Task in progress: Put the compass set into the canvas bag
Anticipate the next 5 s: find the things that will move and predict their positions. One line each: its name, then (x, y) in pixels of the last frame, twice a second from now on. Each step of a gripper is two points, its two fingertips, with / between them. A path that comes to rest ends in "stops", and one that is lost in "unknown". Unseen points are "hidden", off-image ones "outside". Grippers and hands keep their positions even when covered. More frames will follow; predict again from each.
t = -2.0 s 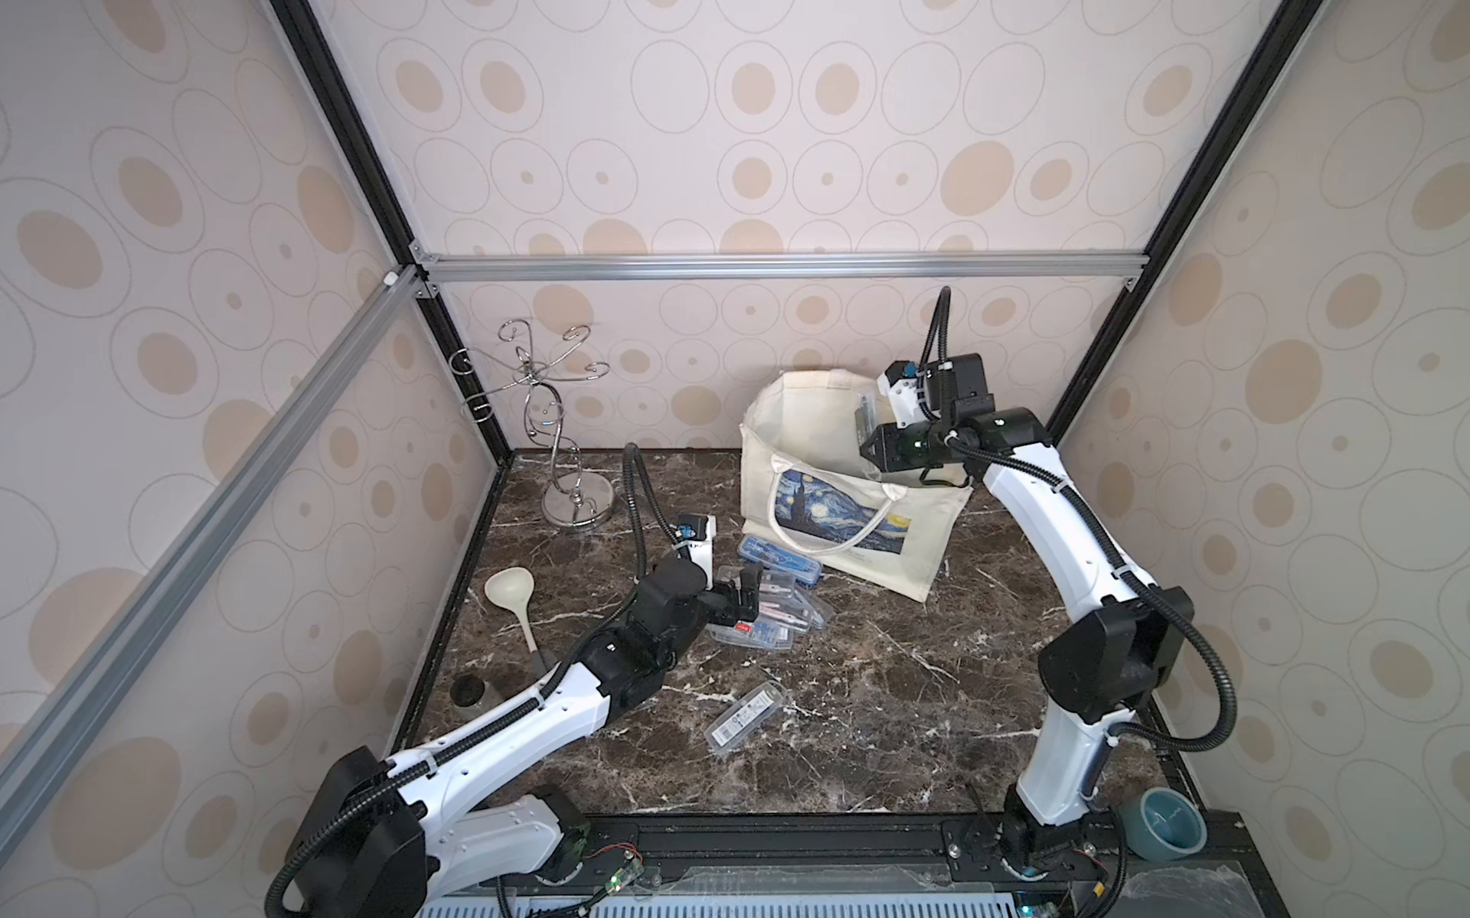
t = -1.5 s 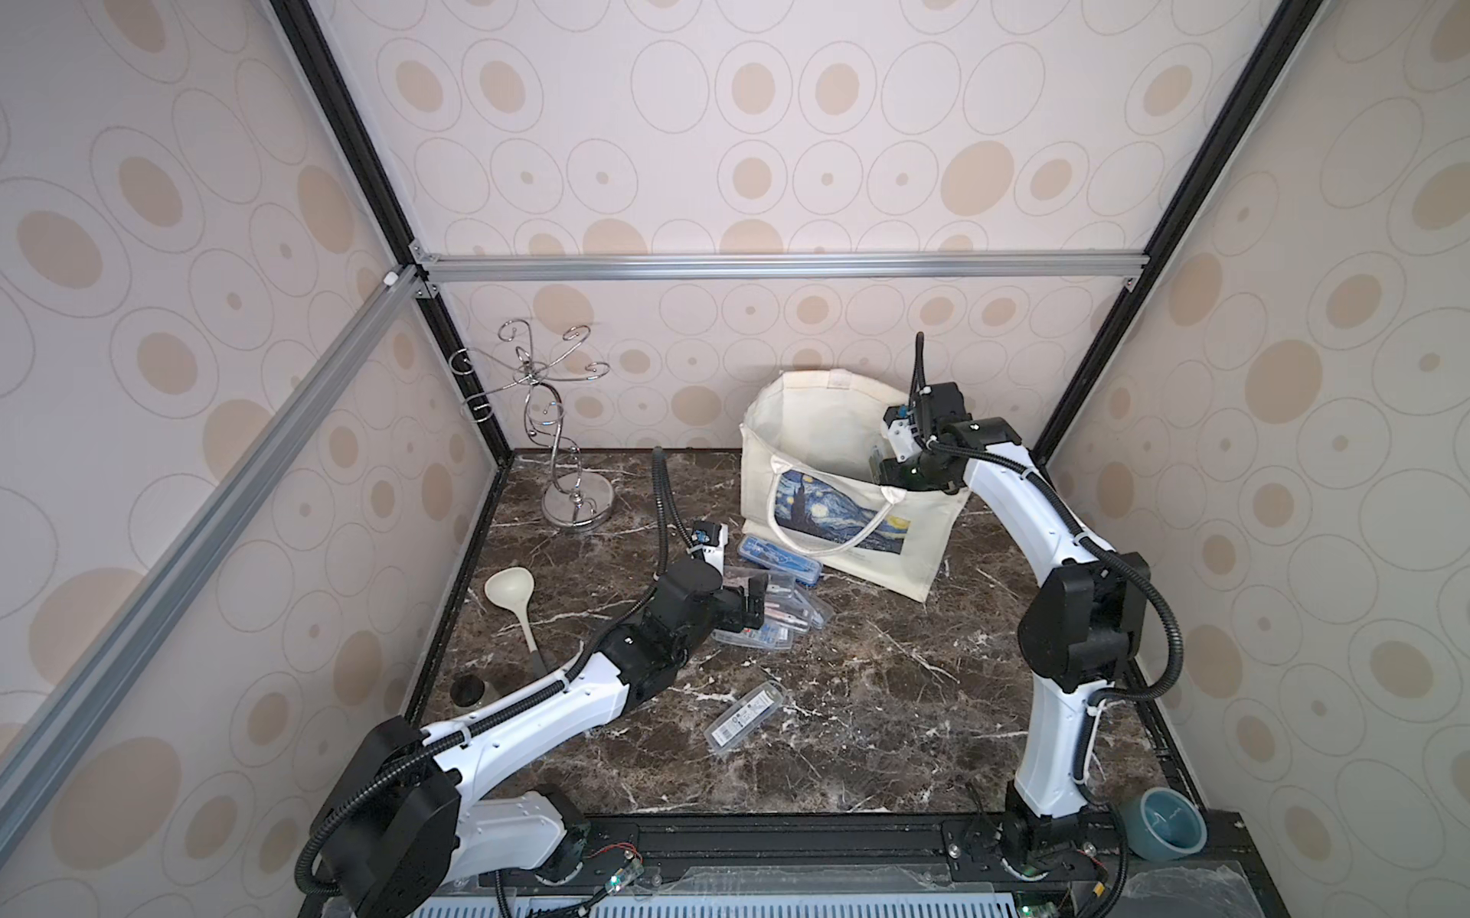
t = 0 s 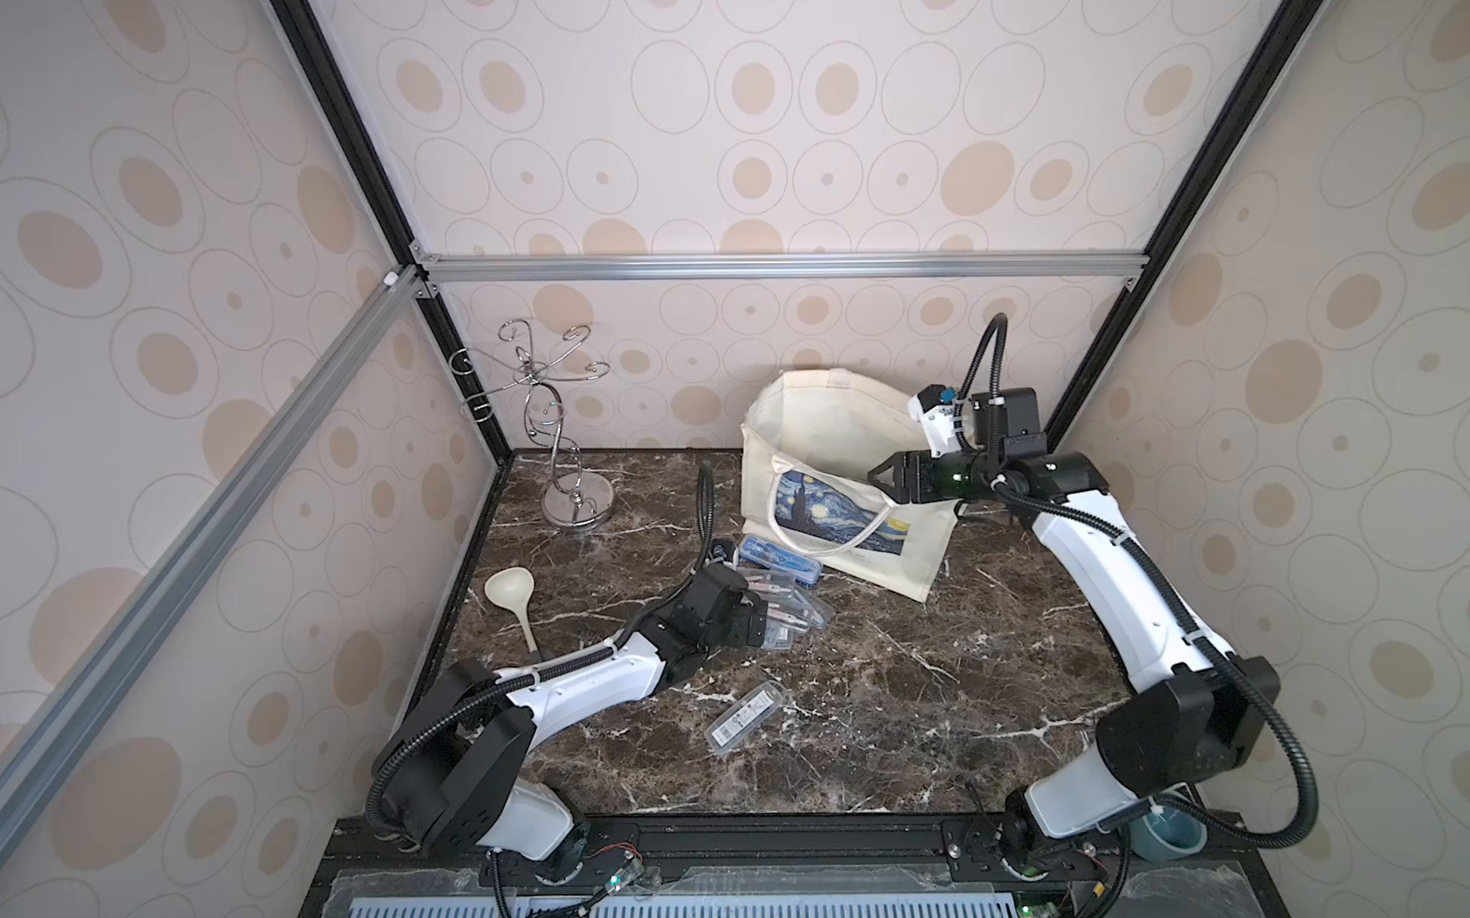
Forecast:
clear compass case with white label: (744, 718) (744, 718) (744, 718) (744, 718) (744, 718) (746, 718) (758, 696) (781, 640) (788, 514) (795, 507) (802, 505)
robot's left gripper: (706, 600)/(760, 605) (696, 619)/(752, 627) (707, 646)/(762, 664) (720, 672)/(770, 703) (730, 690)/(773, 724) (744, 705)/(769, 726) (751, 695)/(772, 711) (774, 614)/(799, 624) (774, 523)/(802, 526) (785, 502)/(812, 503) (797, 508)/(824, 508)
robot's right gripper: (869, 477)/(896, 474) (877, 505)/(904, 498) (875, 515)/(902, 509) (876, 515)/(905, 509) (875, 522)/(904, 517) (877, 520)/(906, 514) (878, 517)/(907, 510) (877, 511)/(906, 503) (856, 524)/(878, 512) (810, 559)/(826, 546) (800, 544)/(808, 539)

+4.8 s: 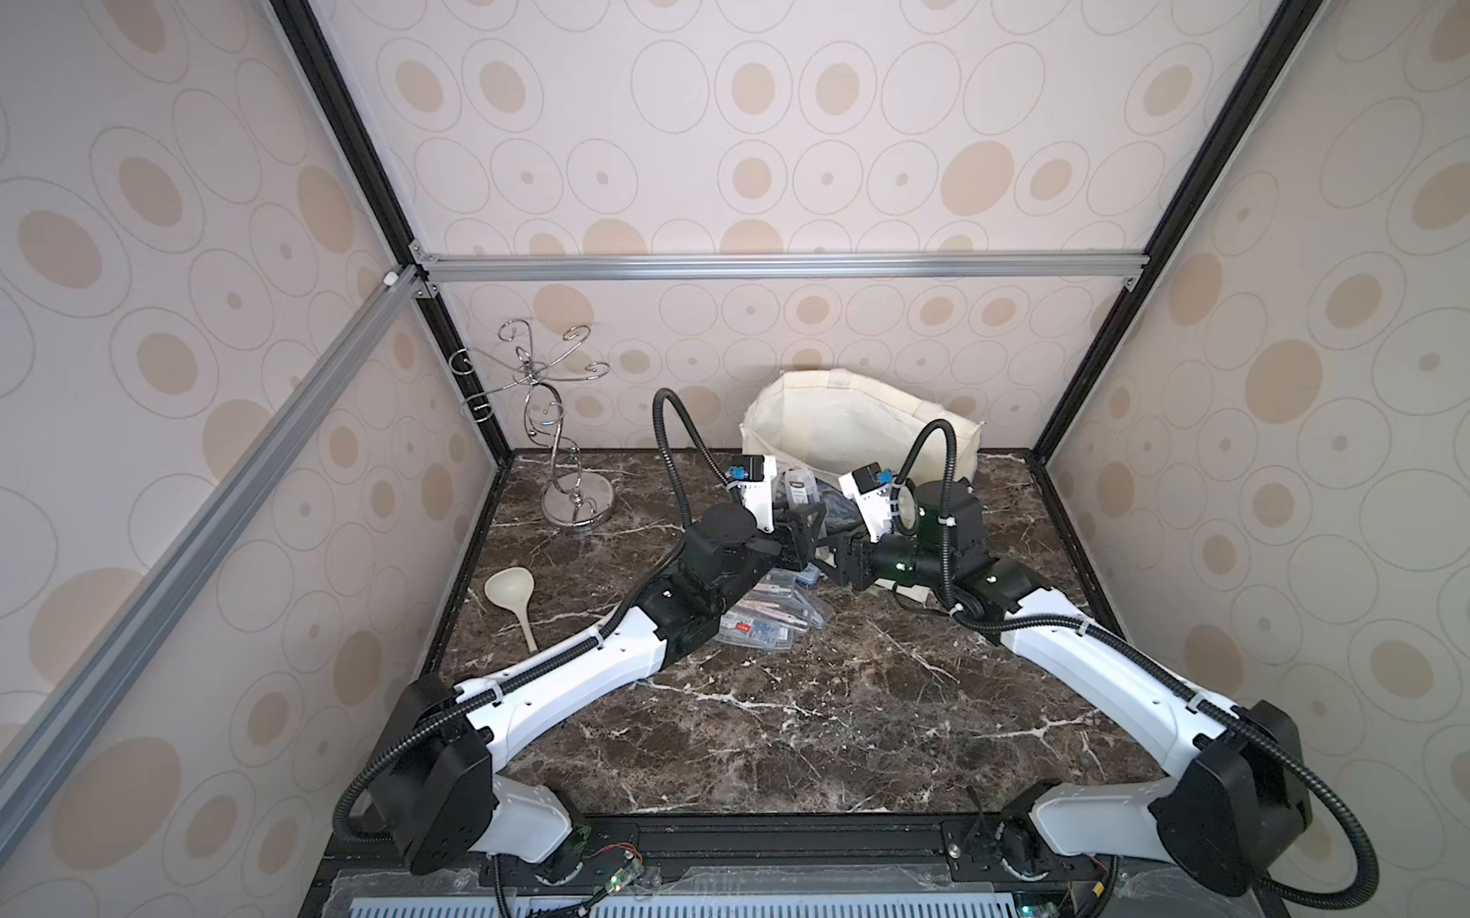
clear compass case with white label: (799, 507) (806, 503) (822, 457) (844, 440) (866, 453) hidden hidden hidden hidden hidden hidden
robot's left gripper: (794, 505)/(821, 505) (797, 506)/(824, 506) (755, 501)/(809, 505) (734, 544)/(789, 545) (723, 574)/(779, 576) (711, 590)/(768, 594) (713, 598)/(767, 611) (716, 611)/(770, 623) (712, 606)/(766, 615) (721, 605)/(774, 615) (718, 617)/(770, 627)
robot's right gripper: (801, 549)/(815, 540) (802, 540)/(807, 537) (816, 482)/(823, 479) (840, 431)/(848, 428) (864, 489)/(871, 486) (877, 503)/(888, 499) (866, 481)/(899, 470) (872, 482)/(922, 465) (875, 506)/(922, 490) (871, 514)/(914, 500) (869, 515)/(912, 501)

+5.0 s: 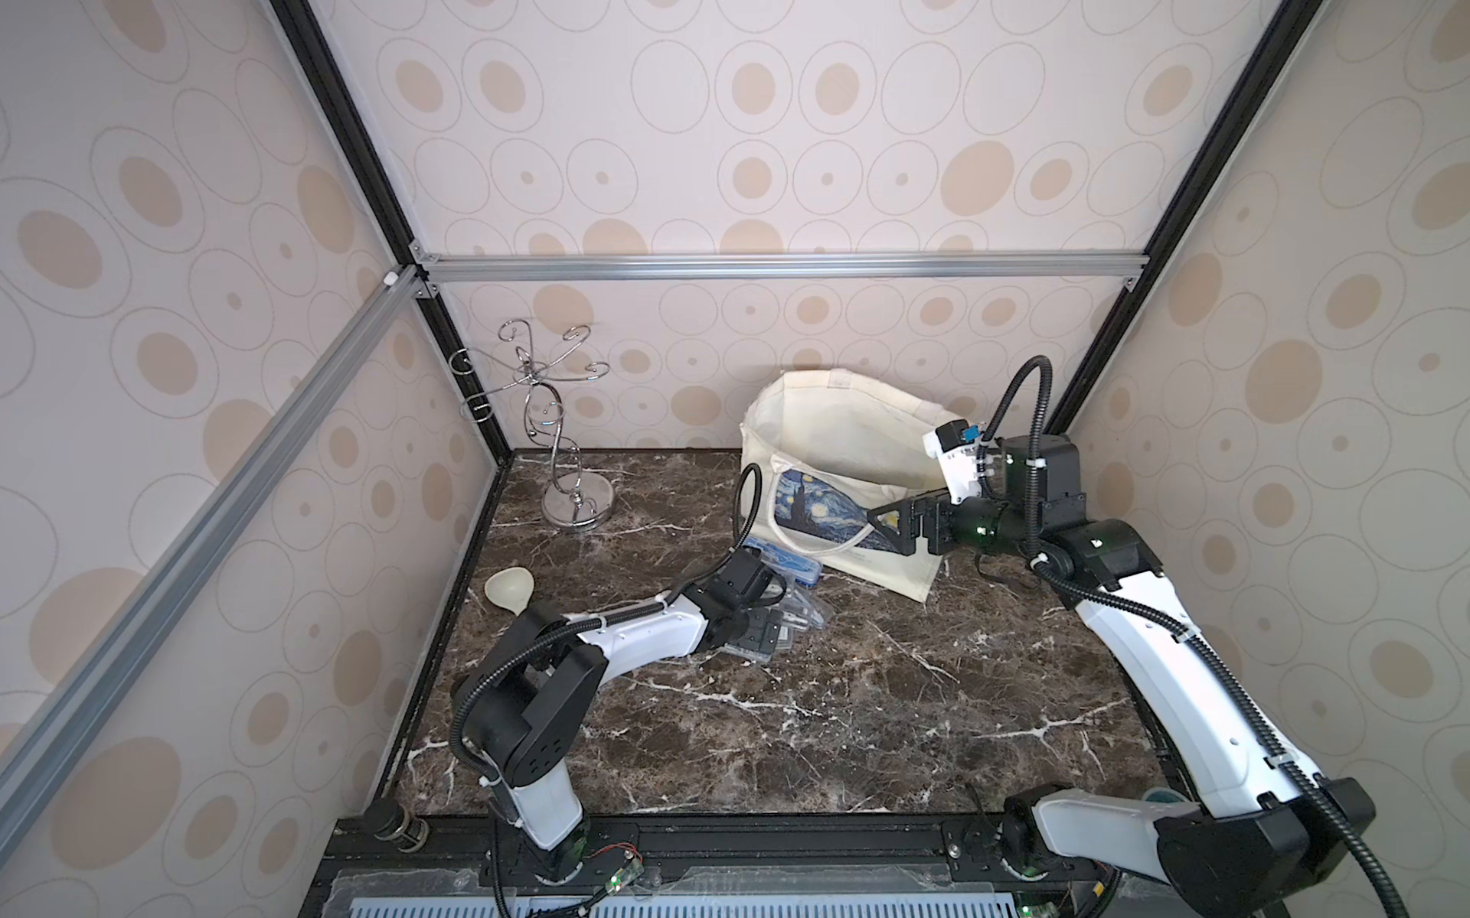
clear compass case with red label: (735, 645) (728, 661) (728, 659) (728, 659) (727, 667) (726, 675) (726, 682) (726, 682) (726, 682) (726, 682) hidden
robot's left gripper: (718, 617)/(770, 627) (706, 628)/(760, 638) (700, 639)/(753, 649) (707, 639)/(759, 652) (703, 662)/(756, 674) (710, 675)/(759, 695) (721, 674)/(749, 687) (723, 665)/(746, 675) (728, 612)/(753, 621) (738, 577)/(770, 588) (710, 660)/(749, 673)
robot's right gripper: (869, 515)/(912, 501) (867, 514)/(909, 500) (866, 519)/(908, 505) (874, 519)/(915, 502) (875, 520)/(915, 502) (875, 520)/(914, 502) (875, 520)/(915, 502) (871, 515)/(910, 498) (860, 513)/(896, 496) (814, 536)/(846, 517) (806, 542)/(838, 522)

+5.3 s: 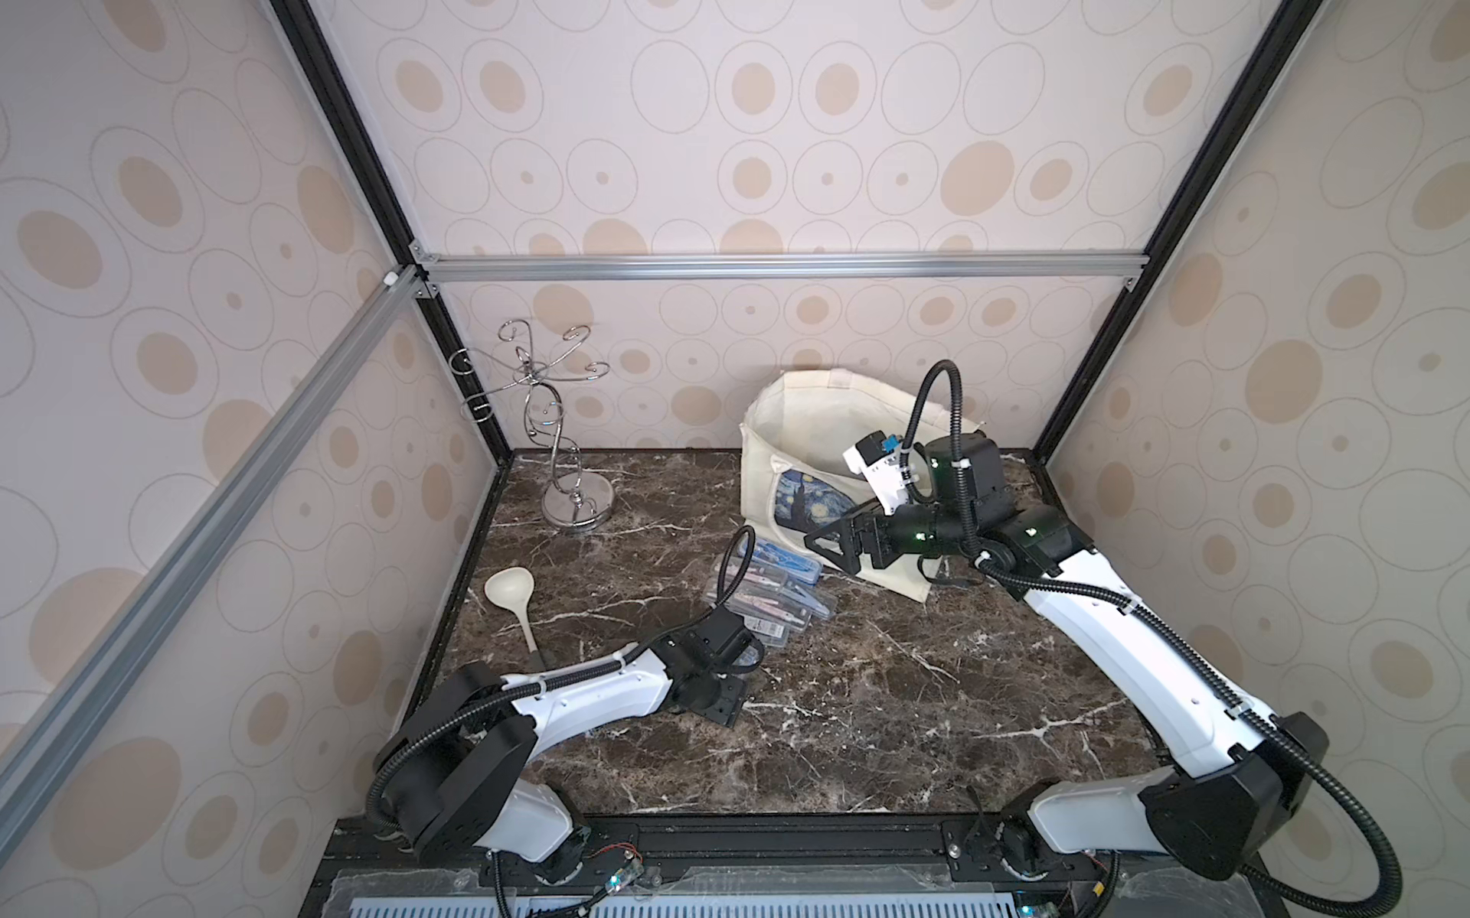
clear compass case with red label: hidden hidden (721, 677) (740, 594) (758, 546) (769, 538) (774, 535) (783, 480) (860, 430) (879, 453) hidden
robot's left gripper: (701, 692)/(738, 705) (706, 699)/(727, 706) (703, 689)/(725, 696) (723, 619)/(745, 625) (751, 570)/(773, 577) (762, 555)/(785, 563) (755, 546)/(800, 562) (751, 557)/(805, 584) (742, 584)/(794, 609) (742, 588)/(794, 612) (730, 588)/(785, 601)
robot's right gripper: (807, 541)/(840, 520) (807, 541)/(840, 519) (808, 540)/(842, 517) (795, 529)/(826, 511) (777, 524)/(805, 509) (762, 518)/(775, 513) (764, 515)/(770, 512) (778, 451)/(784, 449) (856, 393)/(865, 392) (871, 460)/(880, 458) (862, 475)/(888, 470)

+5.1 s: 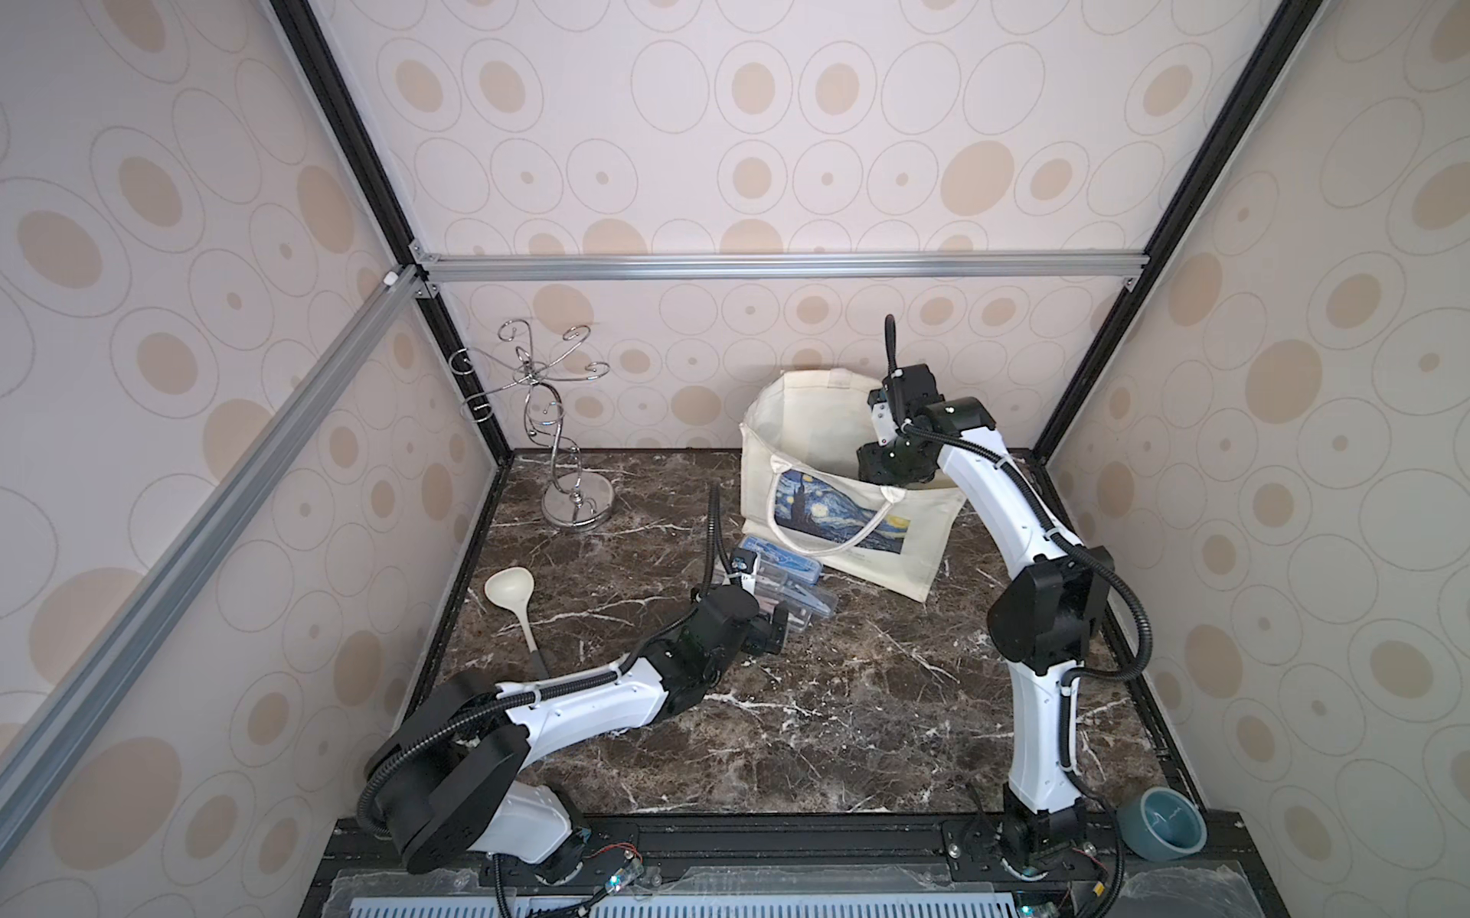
robot's left gripper: (729, 591)/(785, 604) (731, 595)/(785, 606) (714, 594)/(768, 598) (683, 599)/(735, 592) (677, 595)/(728, 586) (674, 598)/(724, 588) stops
robot's right gripper: (860, 477)/(889, 471) (871, 450)/(913, 442) (850, 491)/(882, 474) (775, 590)/(798, 562) (778, 607)/(805, 581) (780, 601)/(809, 575) (782, 605)/(810, 579) (783, 604)/(808, 581) (773, 612)/(796, 590) (770, 626)/(789, 605) (770, 624)/(784, 609)

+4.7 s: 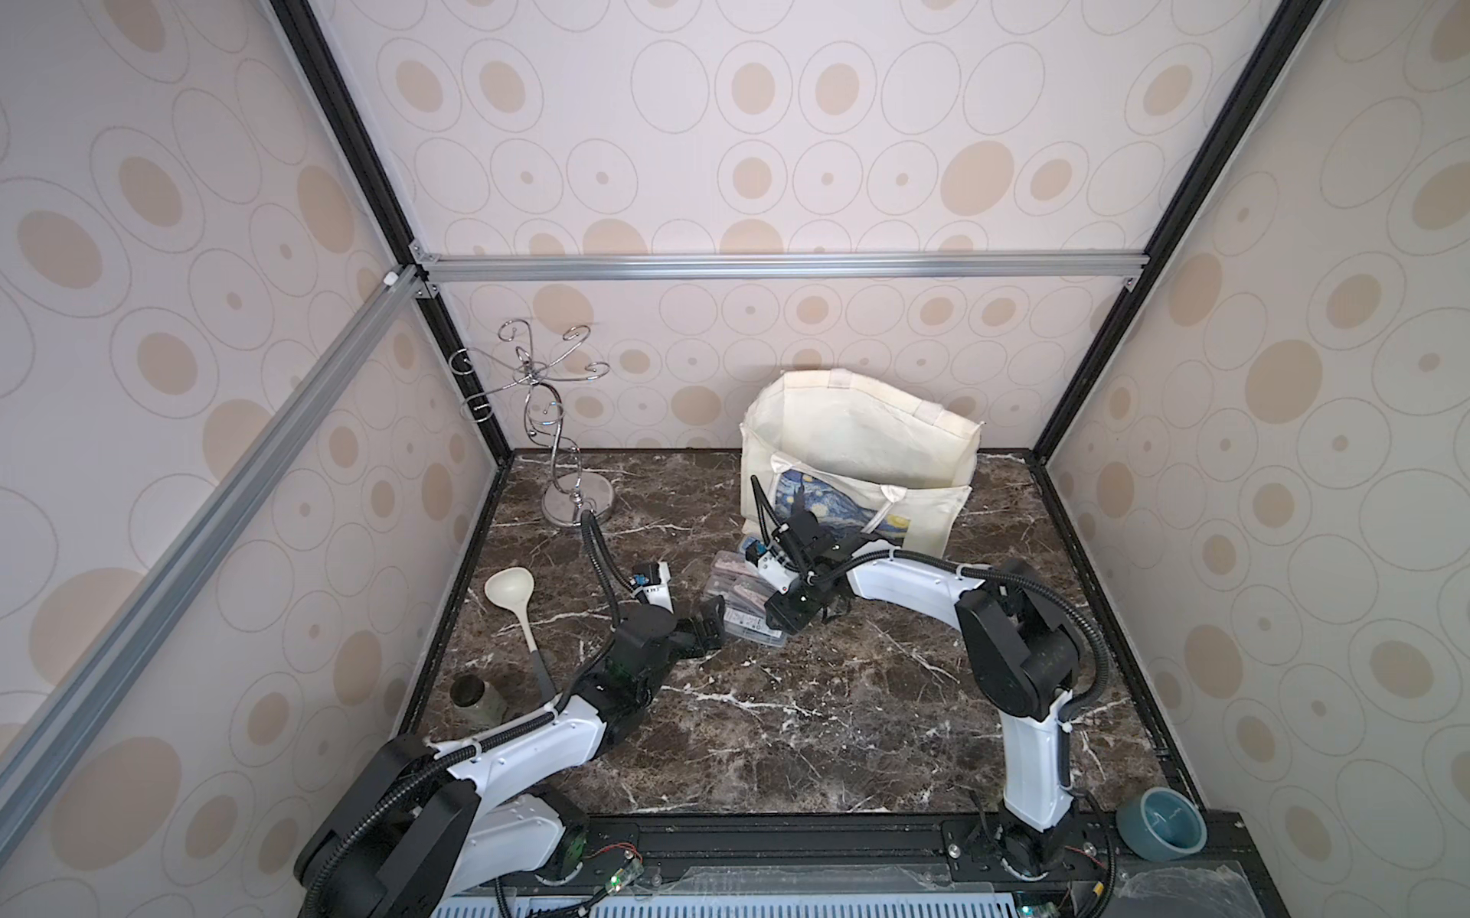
pink compass case: (758, 599) (758, 593) (753, 523) (792, 448) (866, 445) (868, 473) (871, 482) hidden hidden hidden hidden
robot's left gripper: (671, 608)/(720, 598) (668, 607)/(717, 597) (664, 606)/(713, 595) (665, 609)/(714, 598) (671, 612)/(720, 602) (686, 613)/(736, 605) (686, 613)/(738, 611) (682, 614)/(734, 612) (681, 598)/(734, 603) (696, 573)/(748, 595) (719, 596)/(754, 639)
robot's right gripper: (770, 624)/(784, 609) (771, 622)/(786, 606) (760, 558)/(776, 542) (784, 447)/(805, 431) (862, 470)/(883, 461) (864, 502)/(884, 493) (865, 510)/(885, 501) (854, 504)/(885, 489) (855, 469)/(894, 452) (842, 541)/(868, 519) (828, 589)/(853, 564)

